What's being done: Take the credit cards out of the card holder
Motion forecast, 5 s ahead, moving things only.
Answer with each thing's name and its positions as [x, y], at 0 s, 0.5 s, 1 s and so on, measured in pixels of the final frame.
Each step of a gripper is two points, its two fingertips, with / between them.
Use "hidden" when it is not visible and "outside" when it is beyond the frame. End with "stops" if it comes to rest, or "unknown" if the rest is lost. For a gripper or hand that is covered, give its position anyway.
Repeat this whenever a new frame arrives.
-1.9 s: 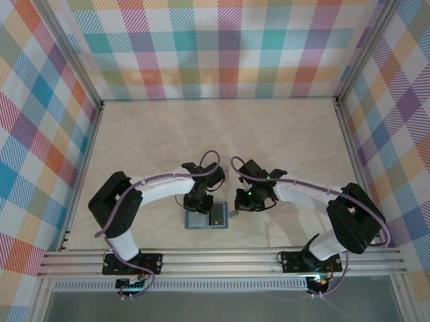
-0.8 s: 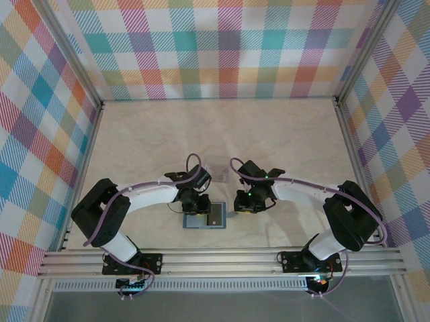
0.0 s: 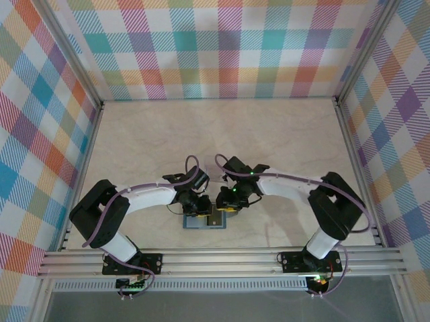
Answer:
robot's left gripper: [209, 214]/[212, 214] [208, 214]/[214, 214] [207, 214]/[212, 214] [206, 214]/[209, 214] [204, 214]/[208, 214] [205, 214]/[209, 214] [204, 214]/[208, 214] [207, 213]/[210, 212] [206, 213]/[209, 213] [208, 213]/[209, 213] [202, 212]/[203, 212]

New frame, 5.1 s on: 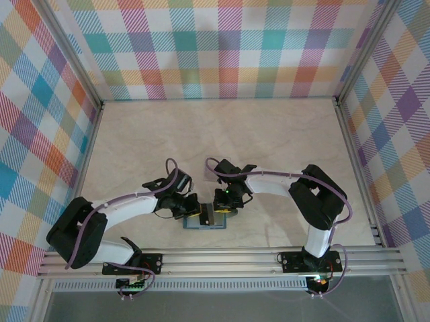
black credit card: [207, 214] [202, 214] [203, 213] [203, 212] [204, 208] [206, 199] [209, 187] [214, 168] [218, 159] stops
robot's left gripper: [201, 212]/[202, 212] [198, 211]/[199, 211] [198, 211]/[200, 210] [207, 213]/[209, 213] [206, 208]/[207, 208] [210, 202]/[210, 202] [212, 188]/[212, 188] [217, 167]/[217, 167] [222, 160]/[222, 160] [220, 163]/[220, 163] [219, 158]/[218, 163]
robot's right gripper: [216, 208]/[220, 208] [216, 208]/[220, 208] [216, 208]/[220, 208] [216, 208]/[220, 208] [217, 208]/[223, 209] [224, 200]/[232, 200] [248, 194]/[257, 195] [258, 193]/[266, 194] [260, 192]/[268, 194] [260, 192]/[268, 193] [258, 190]/[266, 191]

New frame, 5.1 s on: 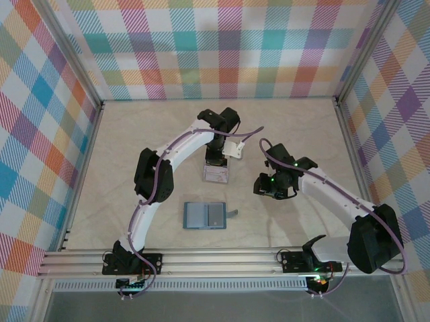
robot's left gripper: [220, 156]/[218, 162] [220, 155]/[220, 158] [221, 154]/[221, 158] [225, 150]/[226, 155] [218, 175]/[222, 177] [208, 185]/[214, 186] [213, 212]/[218, 211] [225, 218]/[229, 218] [229, 220]/[233, 220] [224, 220]/[229, 221] [213, 217]/[222, 221]
robot's right gripper: [257, 189]/[265, 190] [257, 189]/[265, 190] [255, 187]/[263, 189] [242, 195]/[249, 197] [233, 210]/[239, 211] [235, 211]/[236, 211] [237, 219]/[238, 219] stops

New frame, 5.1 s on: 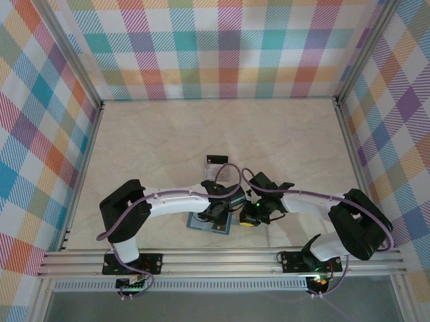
robot's left gripper: [211, 216]/[220, 220] [202, 212]/[213, 218] [189, 217]/[201, 221] [189, 211]/[201, 215] [206, 210]/[210, 211] [198, 218]/[200, 218] [207, 211]/[210, 211] [206, 214]/[210, 214] [204, 216]/[208, 216] stops
robot's right gripper: [240, 220]/[241, 220] [241, 219]/[243, 220] [234, 212]/[235, 212] [231, 211]/[238, 212] [228, 206]/[233, 206] [217, 209]/[220, 209] stops

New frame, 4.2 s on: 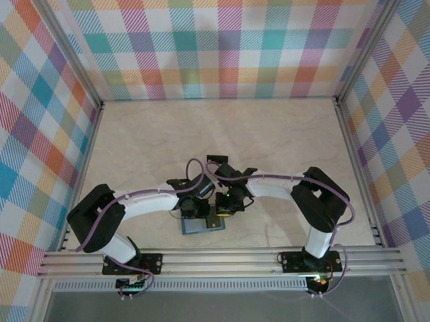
robot's left gripper: [204, 216]/[209, 216] [204, 216]/[209, 216] [203, 216]/[207, 216] [198, 218]/[203, 218] [203, 219]/[209, 219] [200, 214]/[209, 214] [201, 219]/[209, 220] [202, 219]/[211, 220] [203, 219]/[210, 220] [201, 219]/[208, 220] [193, 218]/[201, 219]

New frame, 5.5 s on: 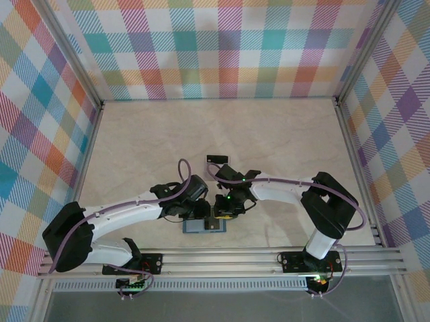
black credit card: [212, 219] [210, 219] [210, 219] [208, 218] [208, 218] [207, 218] [204, 218] [201, 218] [196, 217] [205, 202] [216, 182]
robot's left gripper: [203, 214]/[210, 214] [204, 217]/[210, 216] [203, 217]/[210, 216] [203, 217]/[207, 216] [203, 215]/[205, 215] [203, 216]/[205, 216] [204, 216]/[205, 216] [198, 214]/[199, 214] [196, 212]/[197, 212] [207, 197]/[207, 198] [218, 179]/[218, 180]
robot's right gripper: [216, 214]/[220, 214] [214, 216]/[218, 216] [214, 216]/[217, 216] [212, 216]/[215, 216] [211, 216]/[214, 216] [211, 216]/[214, 216] [213, 215]/[216, 215] [216, 214]/[220, 214] [219, 213]/[224, 213] [225, 193]/[230, 194] [253, 182]/[258, 183]

